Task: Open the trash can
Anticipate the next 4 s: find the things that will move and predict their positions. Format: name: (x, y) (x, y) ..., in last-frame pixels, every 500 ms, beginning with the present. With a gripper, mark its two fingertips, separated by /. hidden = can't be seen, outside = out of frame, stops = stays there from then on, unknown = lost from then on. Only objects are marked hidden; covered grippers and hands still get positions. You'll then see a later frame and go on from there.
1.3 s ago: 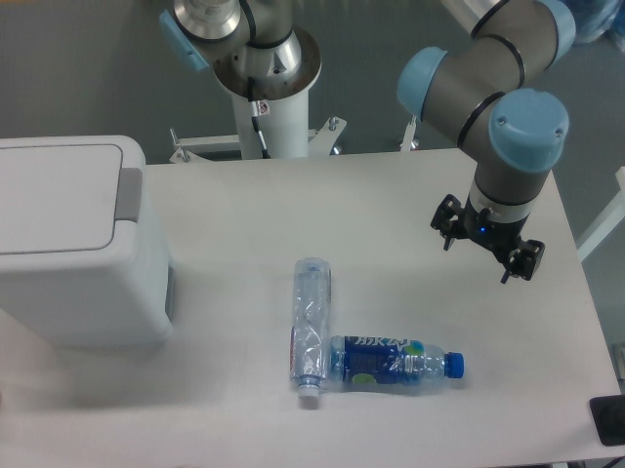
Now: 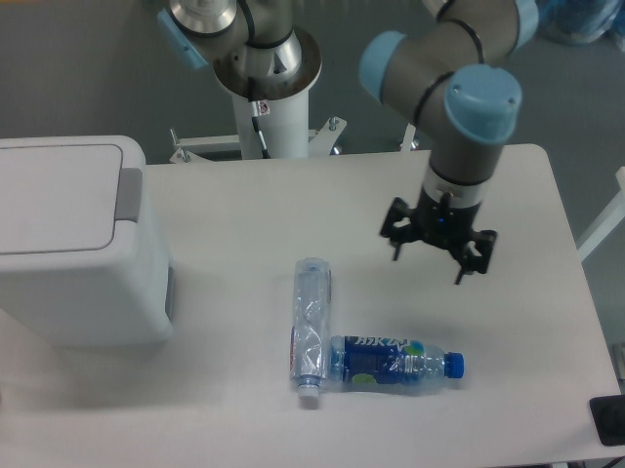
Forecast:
gripper: (458, 276)/(401, 253) (370, 277)/(306, 262) (266, 264)/(196, 246) (220, 235)/(148, 216) (207, 219)/(137, 200) (203, 220)/(135, 201) (198, 220)/(130, 201) (206, 222)/(135, 202) (304, 247)/(238, 227)

